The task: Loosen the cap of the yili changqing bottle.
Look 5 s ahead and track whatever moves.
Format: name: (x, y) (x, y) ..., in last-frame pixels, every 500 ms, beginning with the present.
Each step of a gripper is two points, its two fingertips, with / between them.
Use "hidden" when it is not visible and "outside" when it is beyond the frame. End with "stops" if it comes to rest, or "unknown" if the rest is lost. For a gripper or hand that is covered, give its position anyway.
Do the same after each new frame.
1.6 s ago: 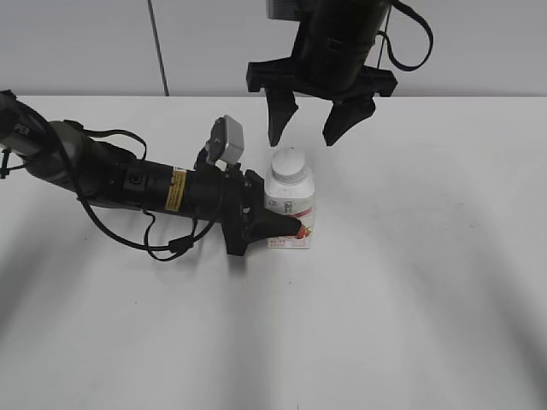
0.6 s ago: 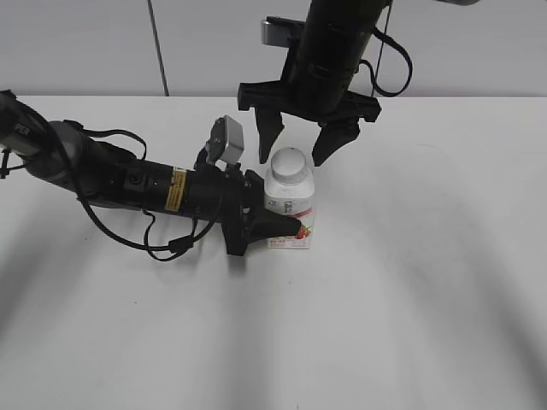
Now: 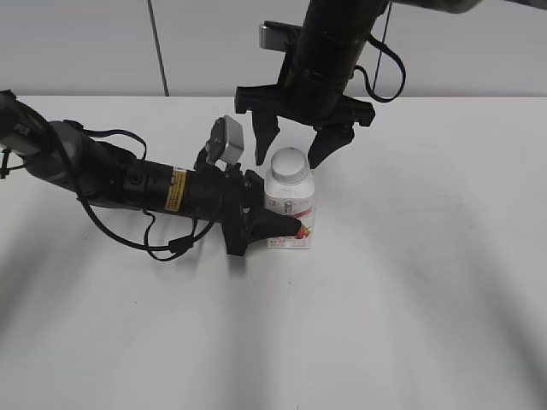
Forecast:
robot's right gripper: (260, 162)/(307, 164) (262, 162)/(306, 165) (264, 171)/(308, 173) (269, 171)/(304, 173) (270, 172)/(303, 173) (277, 180)/(300, 167) (285, 184)/(294, 163) (286, 184)/(294, 163) (291, 184)/(296, 162) stops

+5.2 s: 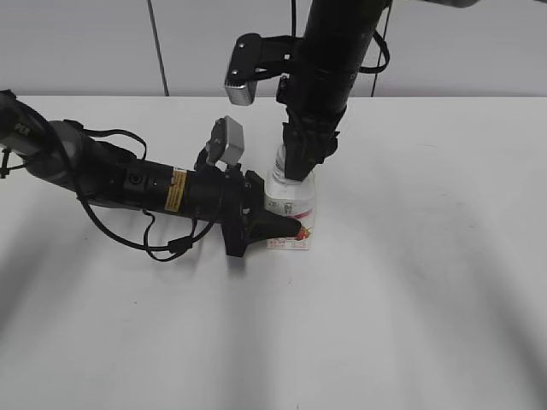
white bottle cap: (294, 157) (296, 128) (319, 113) (364, 123) (425, 150) (459, 183) (493, 215) (492, 218) (492, 220) (489, 223) (487, 227)
robot's right gripper: (295, 177)/(294, 153) (294, 152)/(298, 129) (294, 131)/(313, 113) (367, 110)/(393, 103) (406, 156)/(433, 154) (455, 201)/(484, 203) (474, 218)/(504, 221) (475, 223)/(504, 225) (473, 223)/(503, 226) (470, 224)/(499, 227) (467, 235)/(496, 239)

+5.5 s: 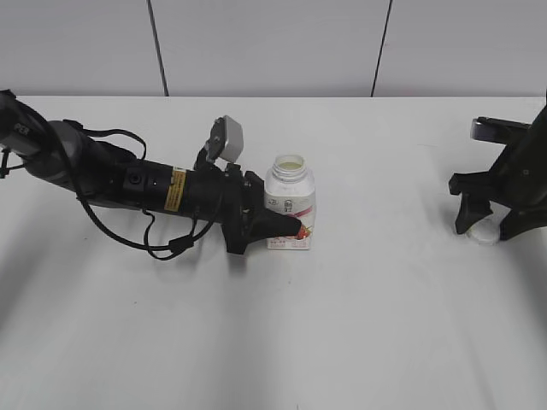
robot's left gripper: (296, 213)/(299, 230) (296, 213)/(299, 230) (295, 212)/(300, 234) (297, 204)/(303, 231) (303, 177)/(307, 206) (277, 129)/(284, 157) (126, 50)/(162, 67) (48, 60)/(95, 64) (59, 112)/(108, 116) (54, 154)/(106, 155) (43, 159)/(97, 162)
robot's right gripper: (462, 232)/(500, 237) (461, 212)/(504, 218) (463, 189)/(506, 195) (463, 189)/(506, 195) (468, 180)/(513, 186) (471, 179)/(515, 185) (474, 187)/(520, 193) (477, 192)/(523, 198) (477, 185)/(523, 192) (495, 159)/(543, 164) (527, 112)/outside

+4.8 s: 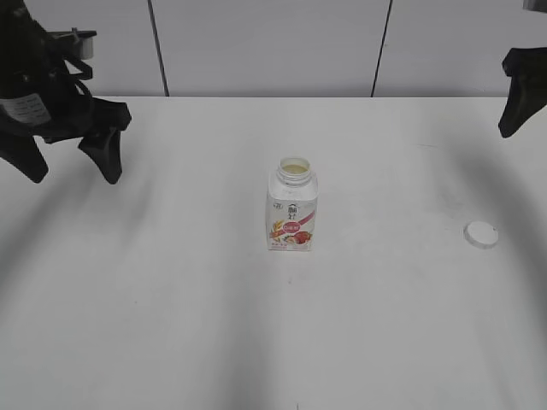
robot's left gripper: (51, 168)/(104, 170) (32, 139)/(88, 142) outside/(54, 127) outside outside stops
robot's right gripper: (507, 135)/outside outside outside outside outside stops

